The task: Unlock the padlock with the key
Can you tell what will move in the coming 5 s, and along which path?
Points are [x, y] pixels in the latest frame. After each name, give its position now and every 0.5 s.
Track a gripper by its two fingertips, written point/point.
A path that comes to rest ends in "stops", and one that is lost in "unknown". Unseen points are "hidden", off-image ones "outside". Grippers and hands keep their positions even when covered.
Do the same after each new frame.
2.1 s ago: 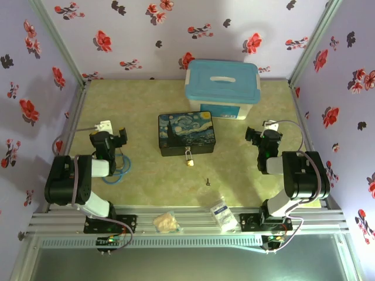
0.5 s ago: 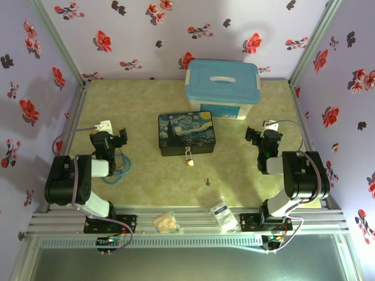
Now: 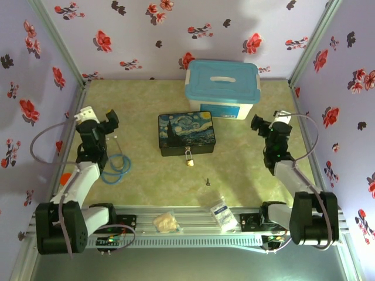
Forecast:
small metal key: [208, 182] [208, 182] [208, 182] hidden hidden hidden [206, 170] [197, 166] [196, 165] [195, 165] [189, 156]
robot's left gripper: [88, 120]/[109, 111] [133, 134]/[149, 128] [158, 152]/[175, 149] [163, 157]/[179, 154] [161, 160]/[178, 155] [162, 160]/[179, 156] [171, 156]/[185, 153] [186, 157]/[196, 154] [190, 159]/[195, 156] [196, 156]/[196, 156] [188, 148]/[188, 148]
robot's right gripper: [260, 116]/[280, 123] [236, 132]/[253, 138] [212, 168]/[223, 168] [207, 184]/[216, 183] [208, 184]/[214, 183] [210, 181]/[210, 181] [210, 171]/[210, 171] [198, 166]/[198, 166] [197, 166]/[197, 166] [197, 166]/[197, 166] [193, 154]/[204, 150]

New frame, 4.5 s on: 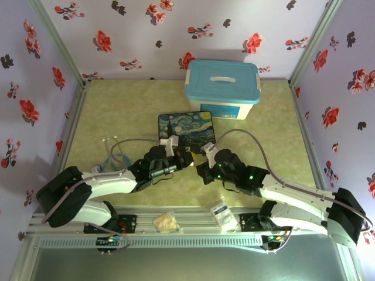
small metal key: [195, 164] [189, 156] [182, 147] [179, 143] [187, 146] [195, 149] [203, 152] [207, 155] [209, 157] [211, 161] [212, 163]
robot's left gripper: [196, 156]/[196, 156] [187, 147]/[187, 147] [180, 137]/[180, 137] [178, 135]/[178, 135] [177, 134]/[177, 134] [173, 139]/[176, 139] [170, 146]/[181, 143] [178, 162]/[190, 160] [189, 162]/[196, 161] [192, 161]/[195, 160] [196, 158]/[199, 157]
robot's right gripper: [197, 166]/[197, 165] [193, 153]/[203, 149] [184, 145]/[186, 143] [180, 147]/[181, 146] [180, 146]/[181, 146] [183, 148]/[183, 148] [205, 154]/[205, 154] [211, 158]/[211, 158] [212, 160]/[212, 160] [214, 164]/[214, 164] [215, 166]/[215, 166]

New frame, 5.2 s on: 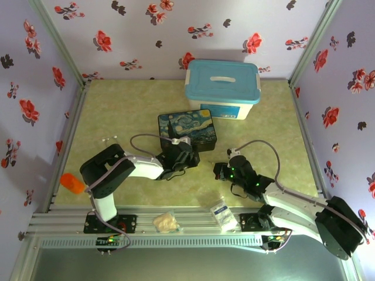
small metal key: [212, 163] [206, 166] [203, 166] [203, 163] [202, 160] [202, 160] [202, 159] [201, 161] [203, 159] stops
robot's right gripper: [215, 165]/[215, 165] [209, 172]/[209, 172] [208, 166]/[208, 166] [206, 165]/[206, 165] [205, 163]/[205, 163] [205, 162]/[205, 162] [205, 161]/[205, 161] [203, 163]/[203, 163] [205, 161]/[205, 161] stops

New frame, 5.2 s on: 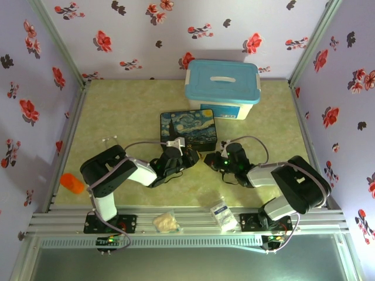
brass padlock: [196, 153] [196, 154] [196, 153] [196, 155] [195, 157] [194, 159] [193, 160] [192, 160] [190, 160] stops
small metal key: [202, 157] [202, 158] [203, 159] [202, 160] [200, 163] [199, 166] [198, 167] [197, 168] [194, 170] [193, 168] [194, 166]
robot's left gripper: [198, 156]/[200, 155] [198, 156]/[201, 155] [199, 156]/[200, 156] [198, 157]/[199, 156] [198, 160]/[200, 160] [198, 162]/[199, 161] [196, 163]/[197, 163] [195, 163]/[197, 163] [195, 163]/[196, 163] [193, 161]/[195, 160] [192, 162]/[194, 161]
robot's right gripper: [203, 159]/[203, 159] [203, 160]/[203, 160] [205, 160]/[205, 160] [204, 160]/[204, 160] [203, 164]/[205, 165] [203, 167]/[208, 166] [199, 168]/[203, 166] [199, 168]/[203, 166] [196, 172]/[199, 169] [194, 170]/[194, 170] [194, 171]/[194, 171]

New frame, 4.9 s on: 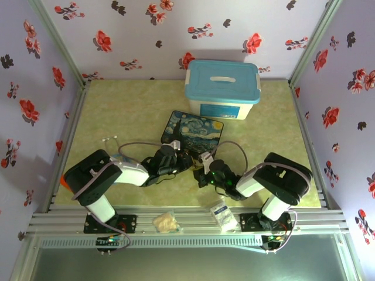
robot's left gripper: [193, 161]/[194, 161] [191, 163]/[193, 162] [191, 163]/[192, 163] [190, 162]/[192, 161] [191, 161]/[192, 160] [189, 161]/[191, 160] [187, 164]/[191, 162] [188, 161]/[192, 160] [188, 162]/[190, 162] [184, 162]/[186, 162] [174, 162]/[176, 162]
robot's right gripper: [194, 170]/[194, 170] [198, 173]/[203, 170] [194, 170]/[198, 166] [194, 167]/[195, 167] [193, 165]/[195, 163] [191, 166]/[191, 166] [190, 167]/[190, 167] [189, 167]/[189, 167] [185, 169]/[189, 167] [194, 163]/[202, 160] [211, 156]/[219, 156]

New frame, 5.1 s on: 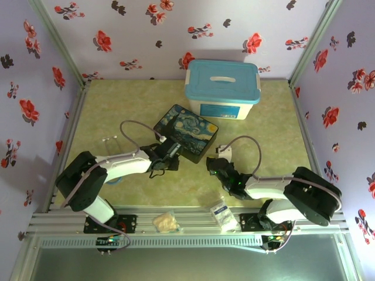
Starry Night tin box: [186, 133] [186, 133] [186, 133] [186, 132] [183, 129] [187, 130] [191, 131] [192, 132] [192, 132] [190, 132] [194, 133]
brass padlock: hidden hidden hidden [175, 156] [171, 152] [175, 154] [178, 156] hidden hidden [181, 156] [188, 160]
robot's left gripper: [171, 162]/[175, 162] [173, 164]/[178, 165] [172, 164]/[182, 167] [152, 145]/[167, 145] [145, 118]/[161, 116] [156, 122]/[167, 121] [164, 129]/[172, 128] [155, 128]/[166, 126] [151, 140]/[161, 137] [149, 138]/[160, 135] [156, 128]/[167, 126]
robot's right gripper: [211, 156]/[220, 156] [212, 158]/[220, 157] [210, 159]/[219, 158] [190, 159]/[200, 156] [191, 153]/[201, 153] [210, 155]/[221, 156] [207, 160]/[217, 160] [179, 155]/[189, 154] [175, 159]/[183, 158] [178, 159]/[180, 159] [186, 161]/[187, 162]

